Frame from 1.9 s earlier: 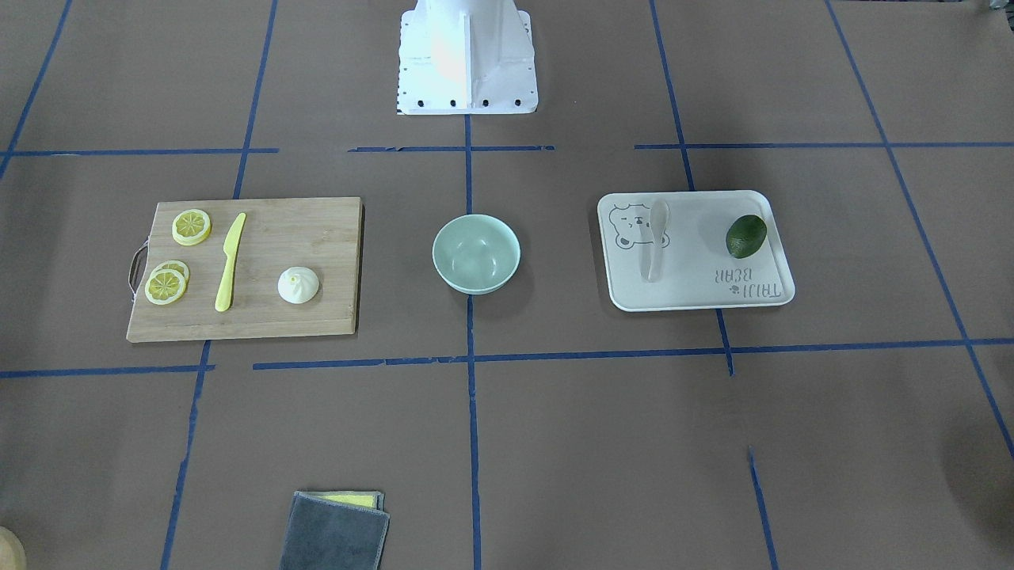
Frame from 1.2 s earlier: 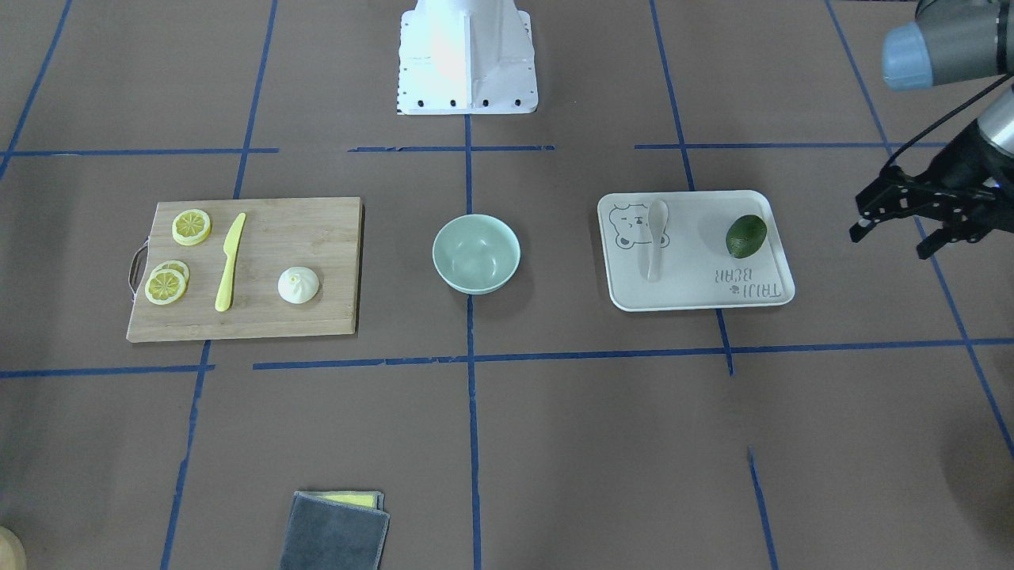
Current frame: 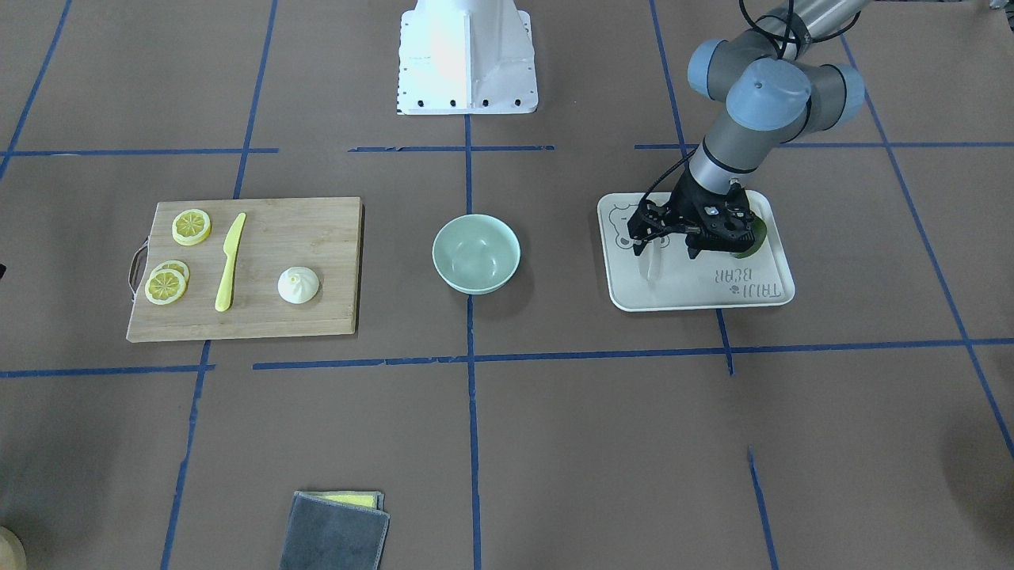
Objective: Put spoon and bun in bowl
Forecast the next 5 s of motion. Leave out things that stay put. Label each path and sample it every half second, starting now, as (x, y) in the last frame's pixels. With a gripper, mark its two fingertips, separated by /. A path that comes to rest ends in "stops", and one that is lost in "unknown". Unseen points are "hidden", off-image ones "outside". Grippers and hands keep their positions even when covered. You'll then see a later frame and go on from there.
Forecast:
white spoon: (654, 239) (654, 239) (654, 239) (654, 239) (654, 239) (654, 238) (654, 236) (630, 228) (594, 218) (570, 212) (550, 219)
robot's left gripper: (687, 256)/(636, 253) (678, 255)/(630, 252) (673, 257)/(631, 254) (670, 257)/(633, 254) (667, 258)/(636, 256) (664, 258)/(640, 257) (655, 255)/(646, 255) (654, 241)/(644, 241) (604, 239)/(594, 240) (581, 234)/(571, 235) (562, 235)/(551, 236)
robot's right gripper: outside (74, 258)/(13, 267) (146, 249)/(85, 257) (168, 244)/(107, 253) (203, 244)/(142, 254) (237, 241)/(176, 251) (265, 238)/(206, 247) (312, 240)/(254, 248) (322, 271)/(264, 276) (321, 296)/(265, 299) (320, 293)/(273, 296)

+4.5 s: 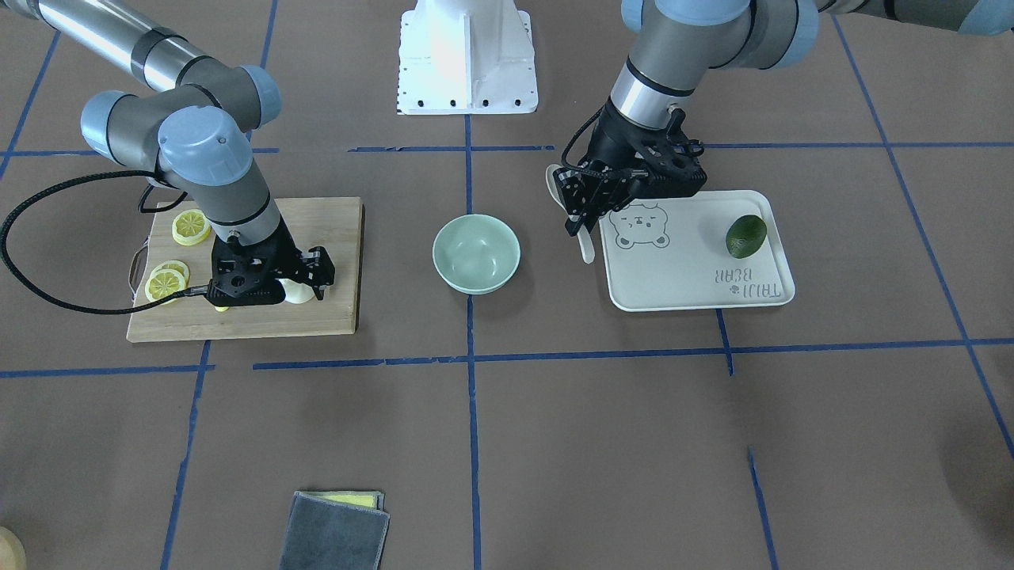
white spoon: (569, 212) (549, 219) (529, 226) (495, 243) (485, 248) (479, 253) (479, 260) (480, 267) stops
white round bun: (298, 285) (298, 285) (298, 285) (301, 287) (300, 284) (314, 278) (356, 266) (398, 255) (435, 246) (463, 244) (472, 244)
robot's left gripper: (580, 234)/(570, 235) (561, 235)/(551, 236) (540, 246)/(530, 247) (511, 264)/(502, 266) (491, 271)/(482, 273) (496, 271)/(483, 274) (535, 257)/(486, 264) (633, 256)/(571, 260) (761, 272)/(692, 273) (884, 275)/(806, 273) (955, 275)/(870, 273)
robot's right gripper: (321, 297)/(265, 299) (321, 293)/(273, 295) (324, 286)/(279, 289) (315, 288)/(295, 289) (311, 286)/(300, 286) (307, 282)/(299, 282) (315, 276)/(307, 277) (375, 256)/(368, 257) (448, 246)/(440, 247) (468, 243)/(458, 245) (497, 230)/(445, 239)

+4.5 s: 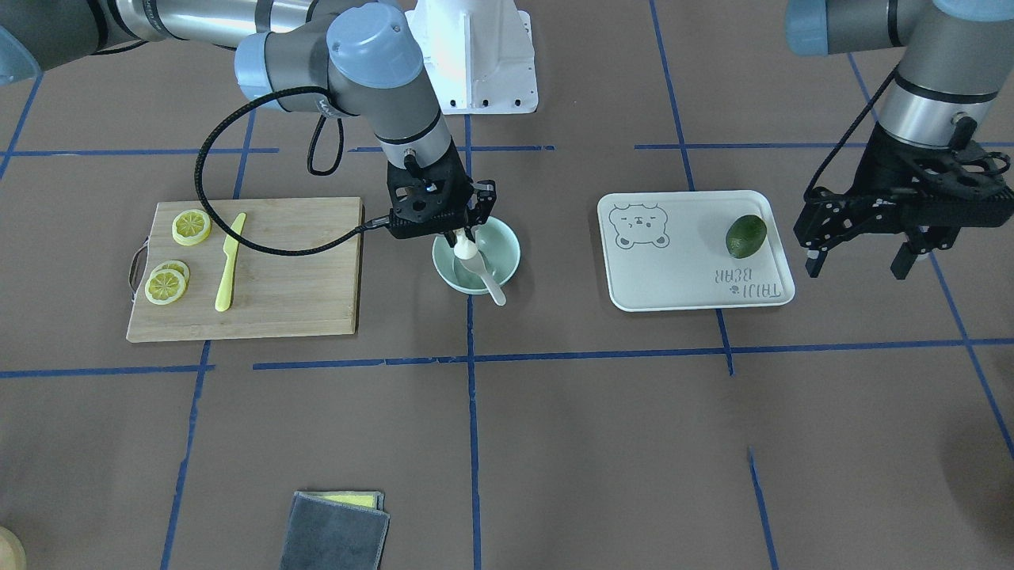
white round bun: (464, 244) (473, 244) (481, 245) (486, 246) stops
robot's left gripper: (890, 275)/(811, 273) (956, 275)/(871, 273) (964, 271)/(880, 268) outside/(962, 256) outside outside outside outside outside outside outside
robot's right gripper: (468, 243)/(458, 244) (498, 229)/(444, 238) (499, 228)/(440, 238) (493, 228)/(433, 238) (370, 249)/(306, 261) (199, 276)/(119, 288) outside outside outside outside outside

